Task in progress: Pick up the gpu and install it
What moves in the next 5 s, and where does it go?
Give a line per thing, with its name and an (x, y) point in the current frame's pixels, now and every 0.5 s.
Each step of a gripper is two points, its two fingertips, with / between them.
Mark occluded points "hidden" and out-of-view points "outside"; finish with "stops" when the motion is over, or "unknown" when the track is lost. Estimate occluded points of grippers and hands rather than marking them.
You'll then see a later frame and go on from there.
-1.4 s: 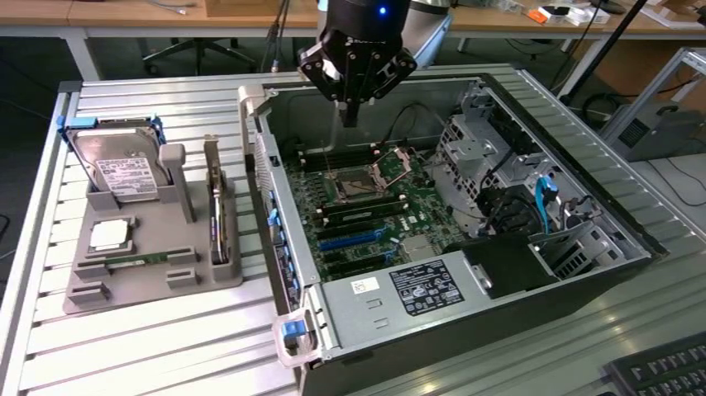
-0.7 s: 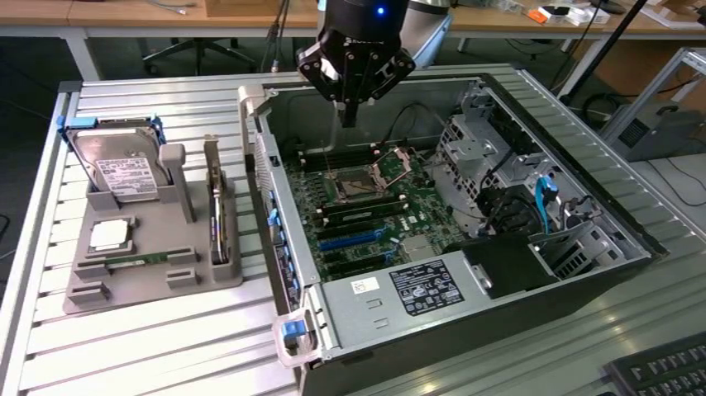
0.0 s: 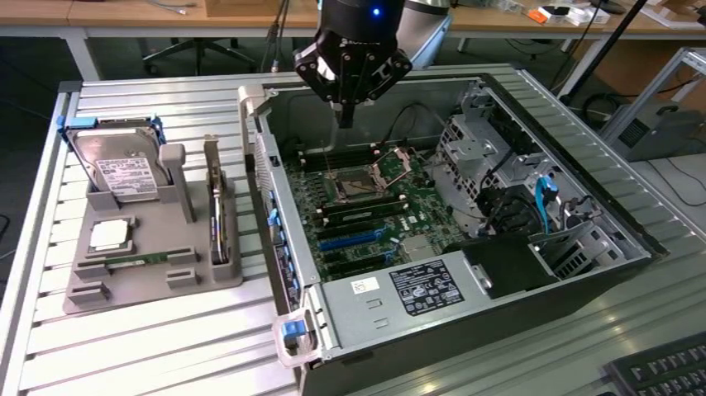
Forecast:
gripper: (344, 122)/(344, 122) (342, 122)/(342, 122) (341, 122)/(341, 122) (340, 123)/(340, 123) (339, 123)/(339, 123) (337, 123)/(337, 123) (335, 123)/(335, 123) stops

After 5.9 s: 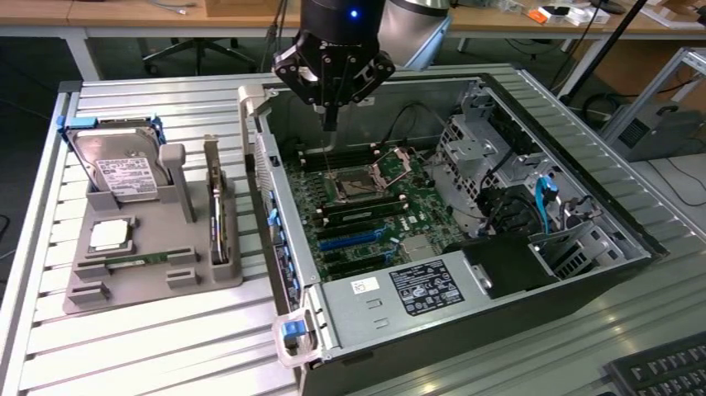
gripper: (328, 124)/(328, 124) (327, 125)/(327, 125) (326, 125)/(326, 125) (325, 125)/(325, 125) (323, 125)/(323, 125) (321, 125)/(321, 125) (319, 126)/(319, 126) (317, 126)/(317, 126) stops

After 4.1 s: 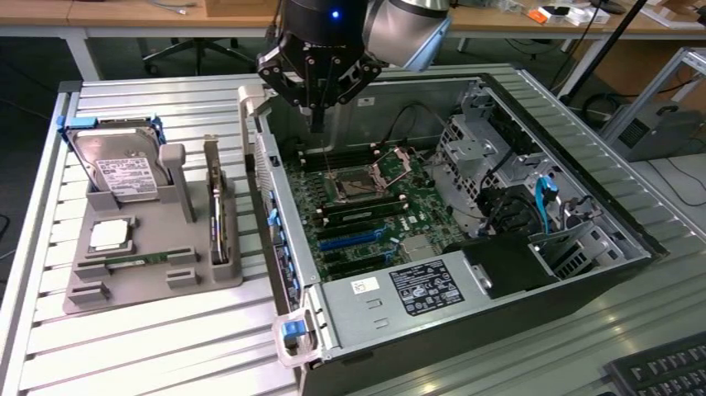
gripper: (315, 126)/(315, 126) (314, 126)/(313, 126) (312, 127)/(312, 127) (311, 127)/(311, 127) (310, 127)/(310, 127) (309, 127)/(308, 127) (306, 128)/(306, 128) (305, 128)/(305, 128) (304, 128)/(303, 128) stops

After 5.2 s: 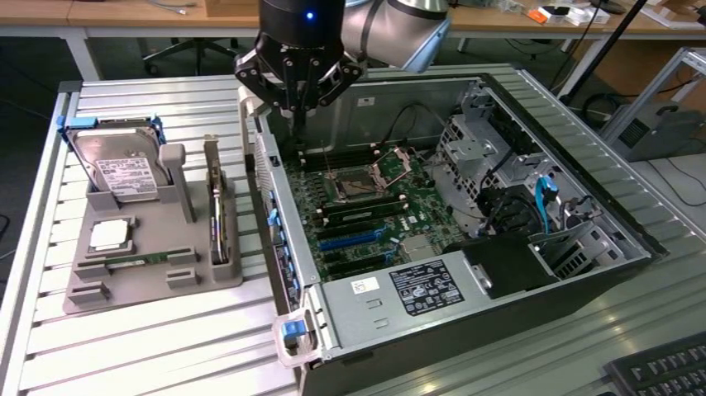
gripper: (298, 129)/(298, 129) (294, 129)/(294, 129) (288, 130)/(288, 130) (287, 130)/(287, 130) (286, 130)/(286, 130) (285, 131)/(285, 131) (284, 131)/(284, 131) (283, 131)/(283, 131) (282, 131)/(282, 131) (280, 131)/(280, 131) (277, 132)/(276, 132)

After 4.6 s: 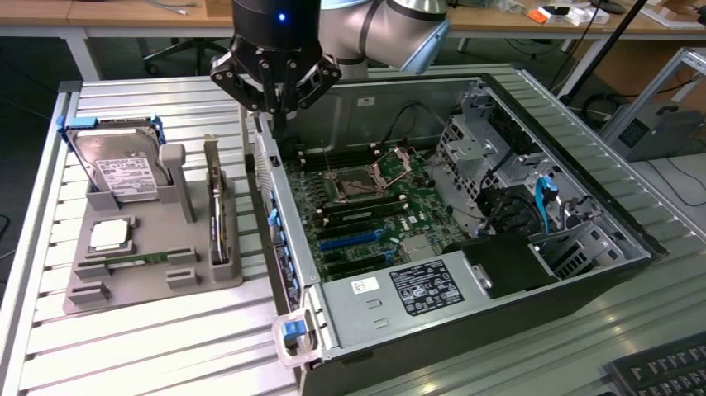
gripper: (280, 131)/(279, 131) (276, 132)/(276, 132) (273, 132)/(273, 132) (271, 132)/(270, 133) (268, 133)/(268, 133) (266, 133)/(266, 133) (265, 133)/(265, 133) (263, 134)/(263, 134) stops

